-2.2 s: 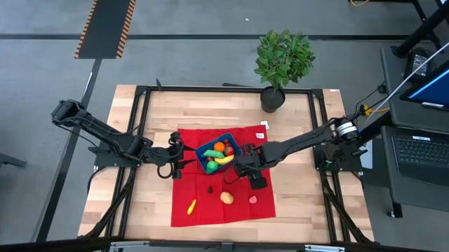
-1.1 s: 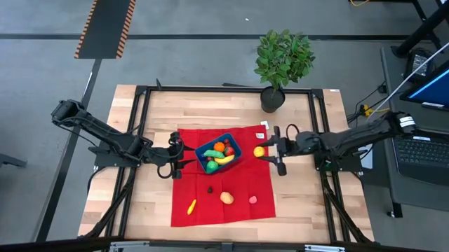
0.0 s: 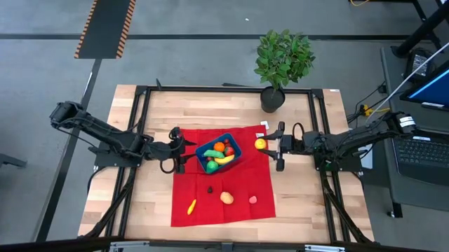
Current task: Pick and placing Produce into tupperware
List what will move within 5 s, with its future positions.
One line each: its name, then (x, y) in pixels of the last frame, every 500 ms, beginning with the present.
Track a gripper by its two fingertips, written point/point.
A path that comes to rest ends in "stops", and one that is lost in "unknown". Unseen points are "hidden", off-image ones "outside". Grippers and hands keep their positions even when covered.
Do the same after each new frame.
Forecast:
yellow lemon: (260, 144) (259, 135) (241, 136) (230, 138) (225, 141) stops
robot's left gripper: (197, 145)/(198, 153) (197, 140)/(200, 148) (195, 147)/(196, 155) (194, 154)/(195, 162) (193, 157)/(193, 165) (193, 157)/(193, 165) (193, 157)/(193, 165) (193, 158)/(193, 166) (193, 158)/(193, 166) (193, 154)/(193, 165) (192, 156)/(192, 169)
robot's right gripper: (258, 149)/(258, 139) (255, 140)/(258, 131) (238, 141)/(240, 132) (225, 145)/(226, 136) (225, 146)/(225, 137) (225, 148)/(226, 138) (226, 146)/(228, 134) (231, 152)/(232, 139) (236, 153)/(236, 140) stops

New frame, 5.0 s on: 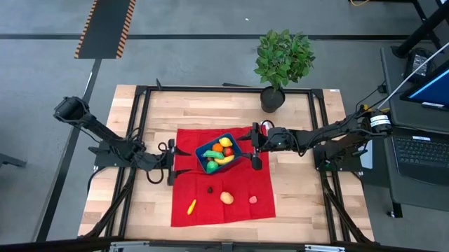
robot's left gripper: (192, 156)/(192, 169) (190, 168)/(192, 182) (192, 191)/(196, 205) (185, 204)/(191, 217) (185, 205)/(192, 217) (189, 201)/(197, 211) (185, 203)/(194, 212) (187, 205)/(195, 213) (189, 206)/(196, 213) stops
robot's right gripper: (236, 153)/(237, 140) (237, 155)/(238, 143) (240, 162)/(240, 149) (257, 173)/(254, 160) stops

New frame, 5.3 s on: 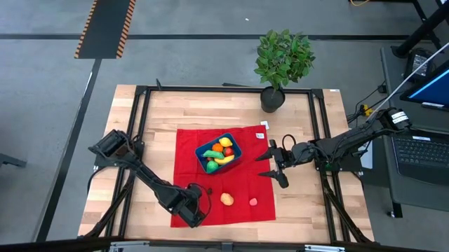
small yellow corn cob: hidden hidden hidden hidden (205, 195) (210, 199) (215, 202) (208, 185) (209, 166) (215, 151) (219, 144)
robot's left gripper: (191, 206)/(195, 210) (194, 206)/(195, 206) (193, 206)/(193, 206) (204, 199)/(205, 200) (213, 190)/(213, 190) (211, 197)/(211, 197) (221, 203)/(221, 203) (213, 186)/(213, 186) (214, 165)/(214, 165) (210, 160)/(210, 160) (206, 158)/(206, 158)
robot's right gripper: (258, 175)/(255, 161) (257, 175)/(255, 162) (255, 177)/(252, 164) (254, 176)/(251, 163) (254, 177)/(251, 164) (266, 182)/(261, 167) (273, 192)/(266, 178) (273, 192)/(266, 178) (269, 185)/(263, 171) (262, 170)/(259, 156) (260, 163)/(258, 149)

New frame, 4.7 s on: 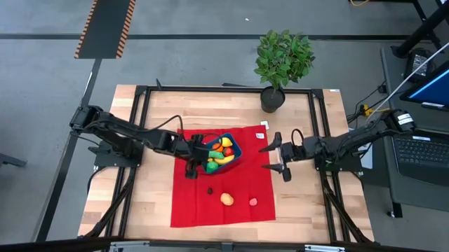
small yellow corn cob: (218, 145) (219, 143) (223, 143) (223, 143) (217, 146) (212, 153) (208, 160) stops
robot's left gripper: (207, 160)/(207, 160) (206, 158)/(206, 158) (207, 161)/(207, 161) (212, 155)/(211, 160) (217, 156)/(216, 162) (209, 162)/(209, 167) (204, 170)/(204, 173) (203, 166)/(203, 168) (200, 172)/(200, 173) (199, 175)/(199, 176) (199, 174)/(199, 177)
robot's right gripper: (261, 166)/(259, 152) (260, 163)/(258, 149) (260, 163)/(258, 149) (260, 163)/(258, 149) (260, 163)/(258, 149) (260, 165)/(258, 152) (260, 171)/(258, 158) (259, 190)/(257, 176) (255, 206)/(253, 192) (257, 211)/(255, 197) (256, 208)/(254, 196)

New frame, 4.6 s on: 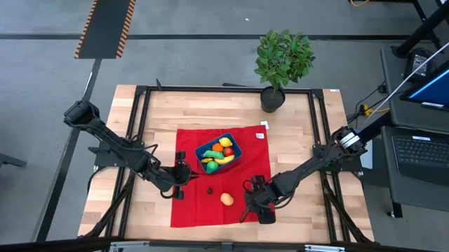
small pink fruit: hidden hidden hidden hidden hidden hidden hidden hidden (262, 166) (263, 155) (264, 145)
robot's right gripper: (256, 210)/(254, 196) (255, 208)/(254, 197) (255, 207)/(254, 198) (255, 205)/(254, 199) (255, 204)/(254, 201) (255, 202)/(254, 199) (256, 188)/(256, 185) (263, 173)/(263, 171) (263, 167)/(262, 164) (264, 162)/(264, 159) (262, 146)/(263, 143)

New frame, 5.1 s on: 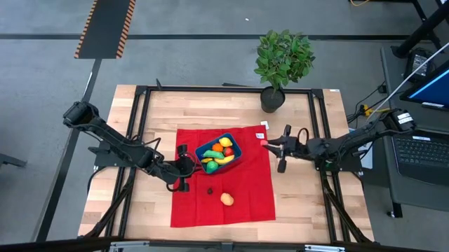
small pink fruit: (264, 143) (257, 141) (244, 144) hidden hidden hidden hidden hidden hidden (236, 155) (236, 155)
robot's left gripper: (202, 166)/(202, 168) (202, 167)/(202, 167) (202, 167)/(202, 168) (200, 166)/(201, 168) (200, 166)/(200, 168) (200, 167)/(200, 167) (200, 167)/(200, 167) (200, 167)/(200, 170) (198, 176)/(198, 179) (198, 178)/(198, 183) (200, 175)/(199, 187)
robot's right gripper: (262, 145)/(263, 142) (259, 143)/(260, 140) (242, 144)/(243, 141) (237, 154)/(237, 152) (232, 154)/(231, 152) (237, 154)/(236, 152) (235, 156)/(234, 150) (232, 155)/(232, 147) (235, 165)/(234, 156) (247, 173)/(246, 164) (250, 175)/(247, 165)

